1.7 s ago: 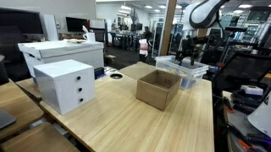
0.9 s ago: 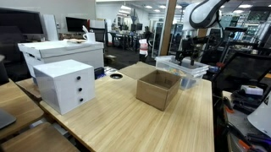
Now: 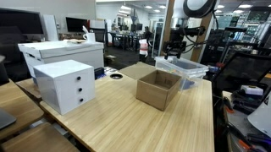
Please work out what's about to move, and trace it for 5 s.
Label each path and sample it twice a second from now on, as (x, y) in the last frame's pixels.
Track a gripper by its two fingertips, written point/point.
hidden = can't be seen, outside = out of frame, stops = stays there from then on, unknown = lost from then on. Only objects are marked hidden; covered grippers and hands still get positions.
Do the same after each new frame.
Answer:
brown cardboard box: (155, 87) (155, 87) (155, 87) (155, 87) (155, 87) (156, 87) (157, 87) (158, 89) (159, 90) (159, 90) (161, 91)
gripper: (178, 58)/(166, 59) (171, 66)/(159, 67) (169, 77)/(157, 80) (169, 85)/(156, 88) (167, 89)/(155, 92) (171, 92)/(159, 96) (173, 96)/(162, 100) (175, 97)/(165, 101) (176, 97)/(166, 101) (176, 98)/(167, 102) (177, 100)/(169, 104)

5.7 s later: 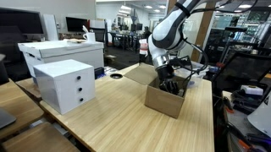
orange block: hidden hidden (179, 95) (179, 89) (178, 78) (177, 66) (178, 58) (181, 53) hidden hidden hidden
gripper: (177, 103)/(174, 105) (178, 103)/(175, 104) (178, 94)/(175, 95) (181, 87)/(177, 87) (179, 76)/(175, 76) (180, 63)/(175, 63) (180, 55)/(176, 54) (185, 51)/(180, 50) (189, 51)/(181, 50) (188, 53)/(176, 53) (185, 65)/(171, 64)

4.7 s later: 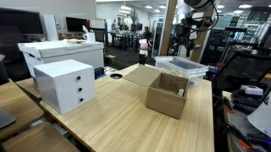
small white object: (181, 93) (181, 93) (181, 93) (181, 93) (181, 93) (181, 93) hidden hidden hidden hidden (186, 95)
gripper: (187, 57)/(174, 56) (184, 69)/(170, 68) (180, 79)/(166, 79) (177, 86)/(164, 88) (178, 90)/(165, 92) (182, 93)/(168, 95) (183, 97)/(169, 99) (185, 101)/(172, 104) (185, 101)/(173, 104) (185, 99)/(176, 104) (184, 97)/(179, 104)

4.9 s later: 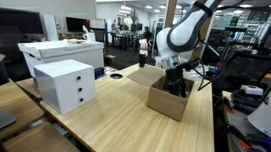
brown cardboard box: (166, 94) (166, 94) (167, 93) (168, 92) (169, 92) (170, 91) (171, 90) (172, 90) (173, 91) (174, 89) (175, 89)
small white object: (186, 95) (186, 95) (186, 94) (186, 94) (186, 93) (187, 92) (188, 92) (189, 92) (190, 92) (191, 91) (192, 91)
gripper: (184, 97)/(179, 104) (182, 95)/(178, 102) (180, 91)/(177, 99) (181, 90)/(178, 98) (181, 89)/(179, 98) (181, 88)/(178, 96) (184, 86)/(182, 96) (189, 87)/(186, 98) (193, 89)/(188, 101) (194, 89)/(188, 100) (195, 86)/(189, 98)

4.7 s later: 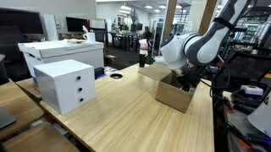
gripper: (194, 87)/(189, 99) (197, 88)/(190, 99) (199, 92)/(192, 103) (191, 96)/(183, 104) (176, 94)/(167, 101) (176, 88)/(166, 96) (182, 87)/(171, 95) stops

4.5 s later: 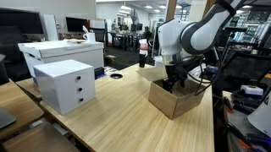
gripper: (182, 87)/(171, 95) (182, 87)/(171, 95) (182, 87)/(171, 95) (181, 87)/(170, 95) (184, 88)/(173, 96) (189, 90)/(178, 97) (194, 92)/(182, 98) (194, 95)/(181, 99) (195, 96)/(180, 99) (196, 97)/(181, 101) (193, 98)/(179, 101)

